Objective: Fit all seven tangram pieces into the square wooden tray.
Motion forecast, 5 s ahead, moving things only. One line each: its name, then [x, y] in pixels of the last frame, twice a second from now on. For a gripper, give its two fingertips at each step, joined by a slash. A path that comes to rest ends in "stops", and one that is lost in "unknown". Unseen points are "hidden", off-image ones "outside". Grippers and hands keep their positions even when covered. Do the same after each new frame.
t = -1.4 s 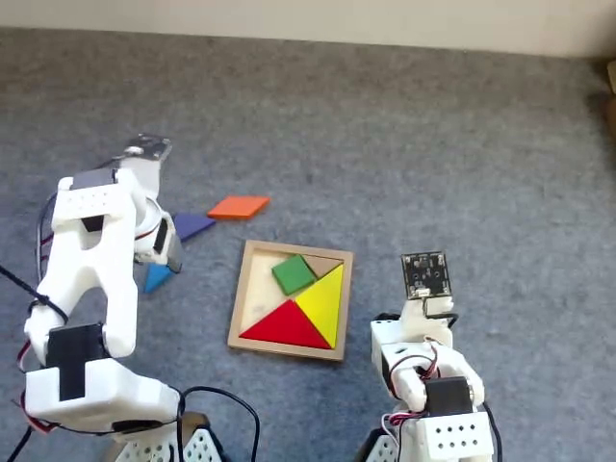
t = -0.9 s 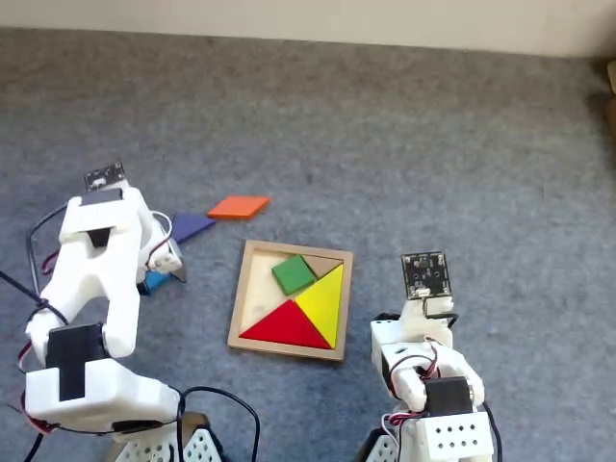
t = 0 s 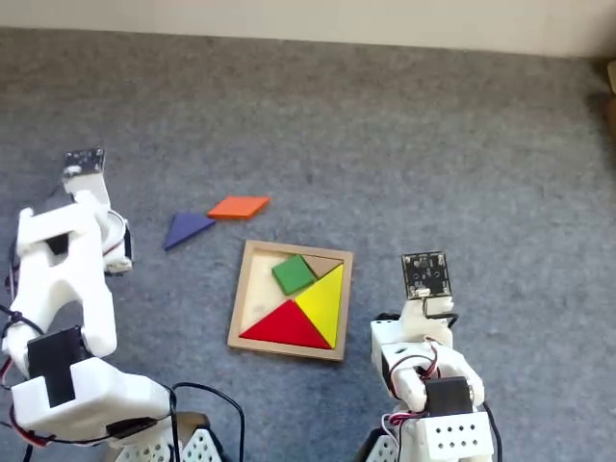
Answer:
blue triangle: hidden hidden hidden [116, 259] [117, 254] [116, 254] [119, 253] [122, 253] [133, 253] [181, 270] [235, 287]
left gripper: [123, 271]/[91, 276] [127, 267]/[93, 272] [131, 263]/[94, 268] [137, 259]/[94, 264] [145, 250]/[95, 260] [140, 254]/[99, 259] [139, 255]/[105, 258] [141, 256]/[109, 257] [153, 260]/[119, 257] [202, 280]/[169, 271] [251, 290]/[219, 279]

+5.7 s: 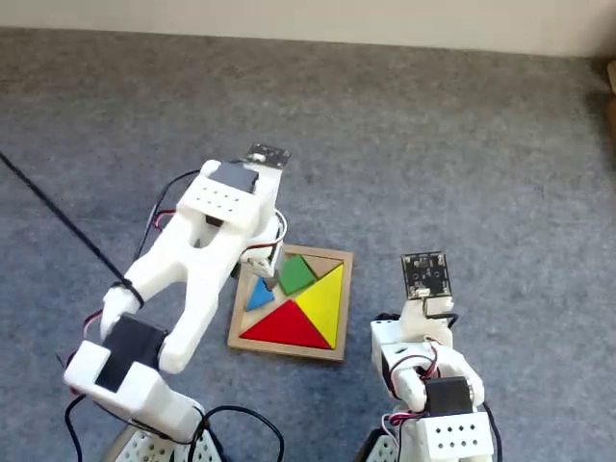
blue triangle: [259, 295] [264, 295] [269, 295] [275, 296] [280, 298] [285, 297] stops
green square: [294, 274] [294, 274] [294, 274] [299, 275] [304, 276] stops
brown triangle: [321, 265] [321, 265] [321, 265] [326, 266] [331, 267] stops
left gripper: [270, 289]/[235, 277] [262, 295]/[236, 283] [253, 300]/[237, 290] [265, 299]/[248, 289] [277, 297]/[260, 288] [288, 293]/[269, 286] [289, 292]/[270, 285] [280, 282]/[260, 275] [232, 236]/[210, 226] [228, 223]/[209, 205] [233, 217]/[218, 192]

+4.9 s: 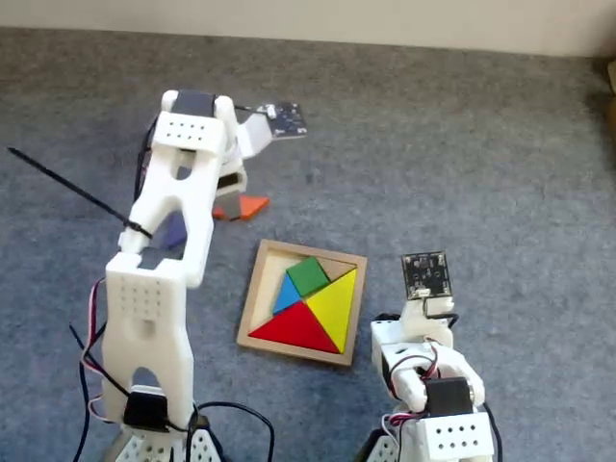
orange parallelogram: [239, 207] [236, 200] [234, 193] [223, 217] [211, 267] [221, 284] [223, 288] [223, 287] [218, 280] [213, 277] [226, 280]
left gripper: [233, 218]/[218, 193] [234, 213]/[220, 189] [236, 207]/[222, 185] [229, 231]/[214, 211] [218, 278]/[203, 258] [220, 292]/[206, 272] [223, 304]/[206, 280] [224, 301]/[206, 276] [230, 299]/[205, 273] [228, 292]/[203, 271] [241, 287]/[217, 272]

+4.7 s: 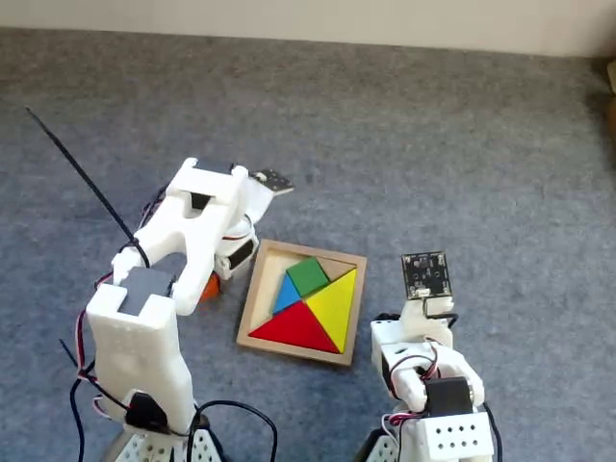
blue triangle: [287, 295] [287, 295] [287, 295] [286, 294] [282, 293] [279, 292] [279, 292] [279, 292] [289, 304] [294, 310] [294, 310]
orange parallelogram: [212, 277] [235, 282] [252, 291] [261, 296] [257, 291] [254, 287] [256, 287] [258, 288] [267, 310] [271, 320] [271, 320]
red triangle: [296, 329] [296, 329] [296, 329] [295, 329] [290, 328] [285, 326] [285, 326] [285, 326] [298, 337] [305, 342] [305, 342]
left gripper: [224, 286]/[202, 269] [252, 287]/[227, 274] [268, 298]/[244, 283] [274, 303]/[251, 288] [267, 296]/[247, 284] [261, 290]/[244, 279] [256, 277]/[239, 269] [250, 265]/[235, 258] [260, 290]/[245, 280] [248, 289]/[231, 274] [220, 264]/[200, 245]

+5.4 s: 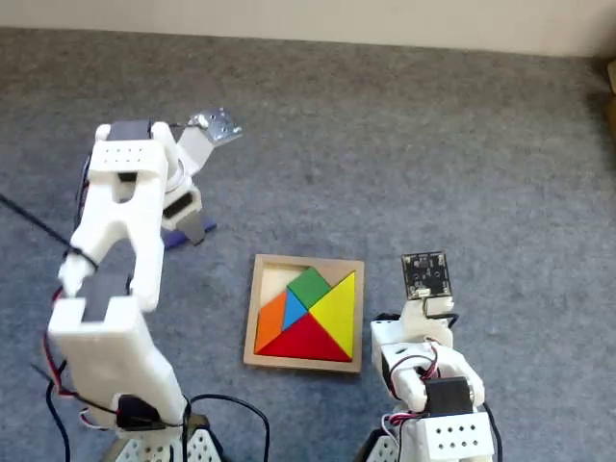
purple triangle: [185, 228] [185, 228] [185, 228] [186, 229] [208, 228] [244, 250] [270, 270] [277, 277] stops
left gripper: [197, 244]/[174, 221] [197, 239]/[174, 215] [196, 245]/[175, 215] [193, 244]/[177, 215] [216, 243]/[199, 215] [252, 265]/[235, 238] [279, 282]/[260, 257] [284, 280]/[265, 260] [259, 281]/[241, 268] [218, 292]/[202, 284] [211, 312]/[197, 306]

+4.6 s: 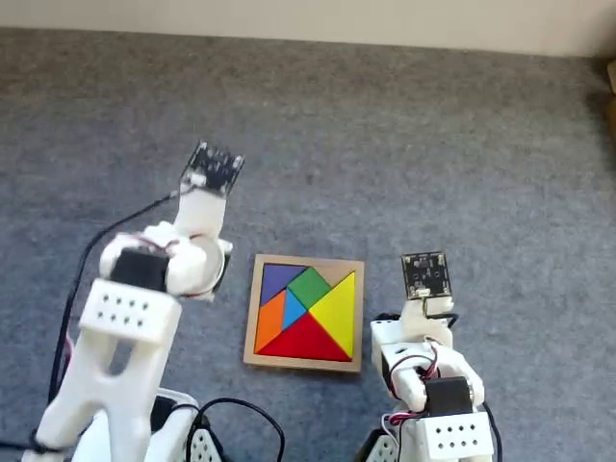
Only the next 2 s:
left gripper: [210, 294]/[194, 287] [211, 316]/[197, 311] [210, 336]/[198, 331] [206, 351]/[195, 346] [204, 360]/[192, 355]

